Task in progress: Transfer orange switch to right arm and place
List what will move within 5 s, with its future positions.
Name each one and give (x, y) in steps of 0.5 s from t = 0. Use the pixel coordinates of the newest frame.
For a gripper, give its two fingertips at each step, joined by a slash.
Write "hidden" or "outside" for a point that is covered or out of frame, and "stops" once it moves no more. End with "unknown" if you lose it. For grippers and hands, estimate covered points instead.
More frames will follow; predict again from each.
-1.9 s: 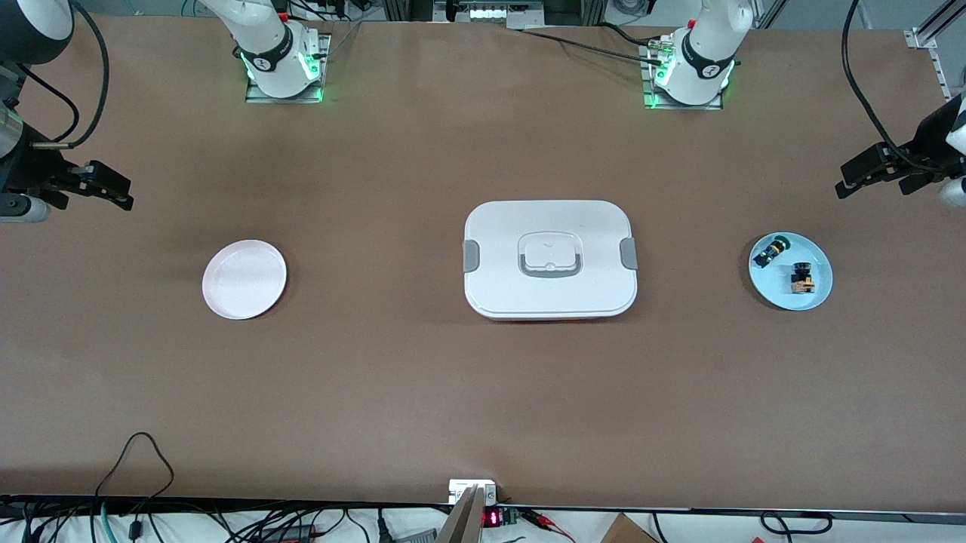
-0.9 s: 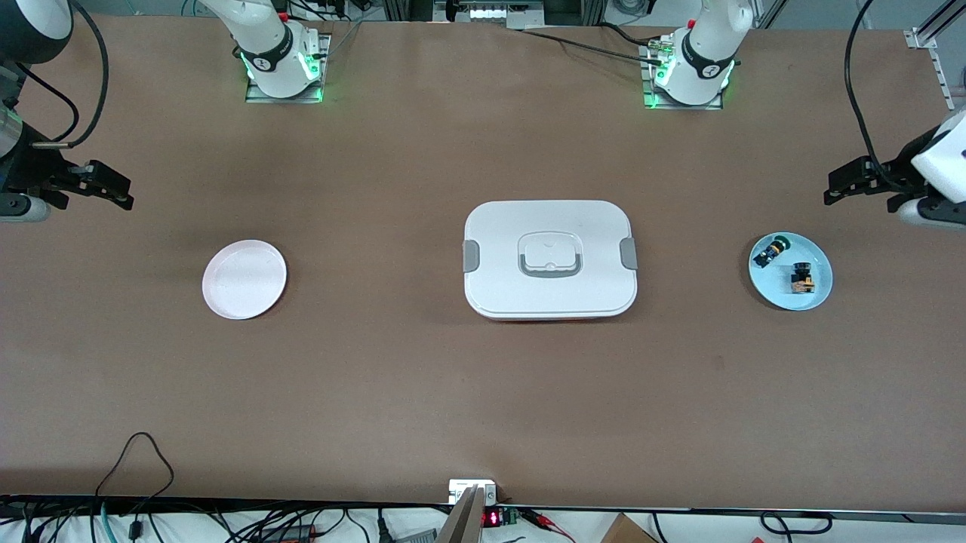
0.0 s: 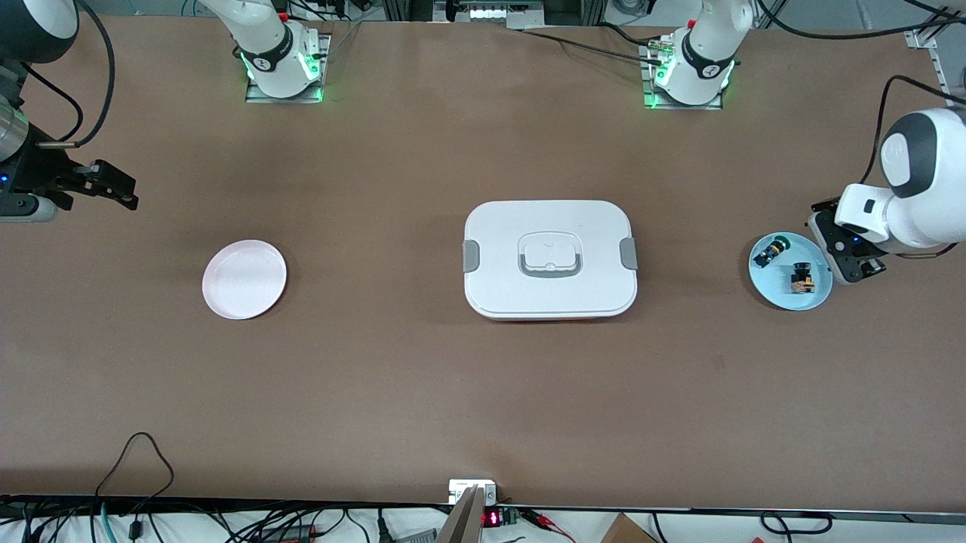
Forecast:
orange and black switch: (801, 278) (801, 278) (801, 278) (801, 278) (801, 278) (801, 278) (801, 278) (753, 277) (692, 273) (577, 249) (479, 210)
robot's left gripper: (810, 225)/(831, 266) (819, 251)/(822, 292) (807, 260)/(806, 298) (807, 260)/(807, 299) (804, 260)/(806, 298) (799, 263)/(802, 299) (798, 268)/(800, 296) (782, 275)/(790, 304) (689, 259)/(693, 294) (568, 228)/(569, 269) (474, 188)/(474, 233)
robot's right gripper: (75, 204)/(135, 205) (76, 204)/(135, 205) (77, 205)/(136, 205) (75, 205)/(134, 205) (75, 205)/(134, 205) (78, 205)/(136, 206) (82, 205)/(140, 206) (98, 200)/(153, 200) (189, 193)/(222, 183) (295, 207)/(302, 190) (361, 217)/(353, 200)

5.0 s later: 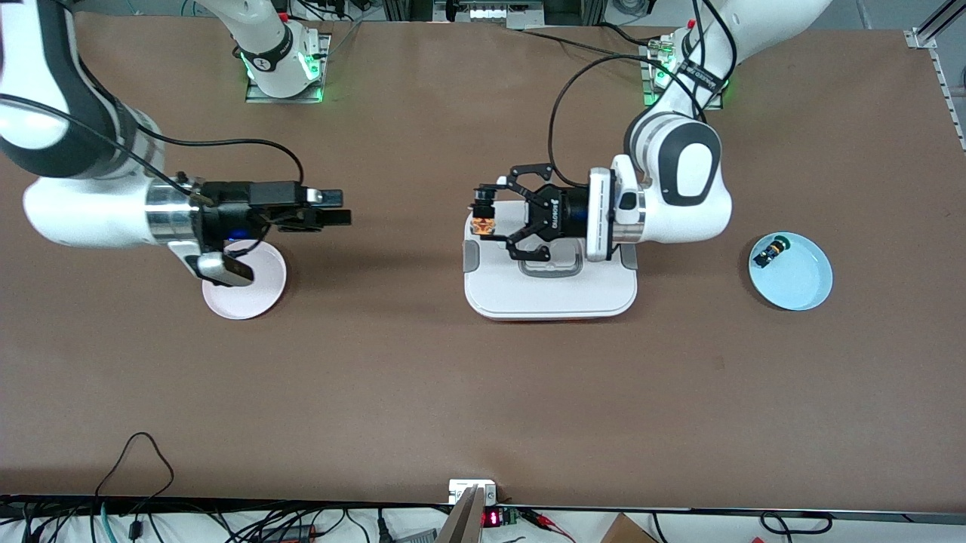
orange and black switch: (483, 211) (446, 196) (439, 195) (442, 201) (443, 201) (444, 201) (445, 203) (447, 205) (446, 207) (422, 219) (366, 233)
robot's left gripper: (478, 189)/(478, 234) (439, 173)/(442, 220) (434, 173)/(438, 220) (436, 179)/(440, 226) (436, 179)/(440, 226) (436, 180)/(440, 226) (437, 182)/(441, 229) (439, 184)/(443, 231) (447, 182)/(455, 246) (550, 246)/(567, 309) (734, 324)/(769, 374)
robot's right gripper: (354, 216)/(347, 199) (393, 222)/(383, 215) (411, 214)/(403, 223) (434, 196)/(430, 209) (437, 194)/(435, 205) (441, 192)/(438, 203) (448, 200)/(447, 205) (451, 202)/(449, 207) (456, 200)/(454, 203) (429, 218)/(428, 219) (376, 233)/(381, 230)

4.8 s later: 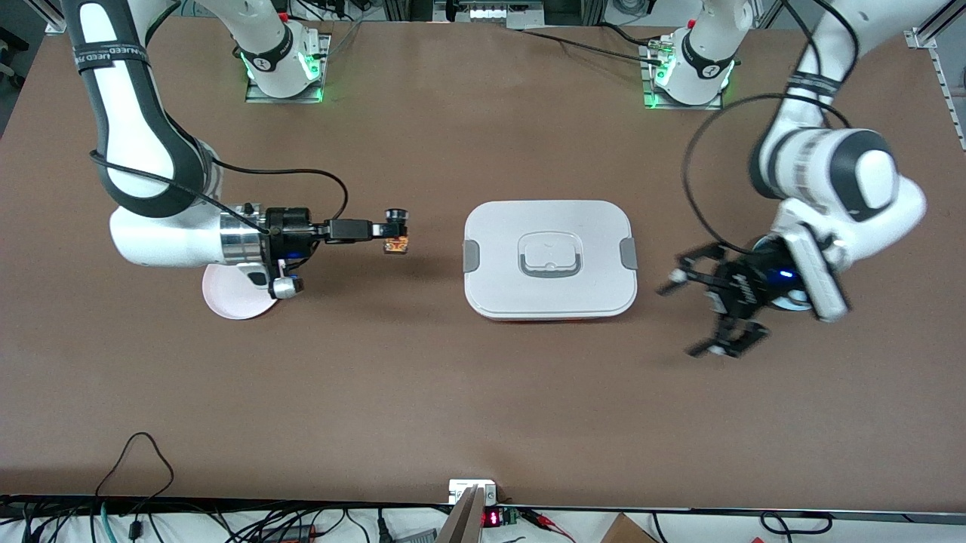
orange and black switch: (395, 231) (320, 238) (254, 249) (226, 274) (243, 273) stops
robot's left gripper: (659, 295)/(687, 352) (796, 334)/(838, 379) (858, 306)/(908, 349) (864, 250)/(918, 282) (859, 203)/(925, 209) (856, 201)/(918, 193) (853, 207)/(916, 199) (859, 207)/(920, 199) (844, 214)/(904, 207) stops
robot's right gripper: (400, 230)/(401, 229) (327, 239)/(335, 235) (240, 254)/(250, 242) (219, 282)/(224, 268) (238, 280)/(243, 266) (245, 280)/(249, 265) (222, 289)/(241, 253) (189, 262)/(230, 238) (169, 208)/(216, 202) (87, 203)/(148, 200) (64, 193)/(117, 199)

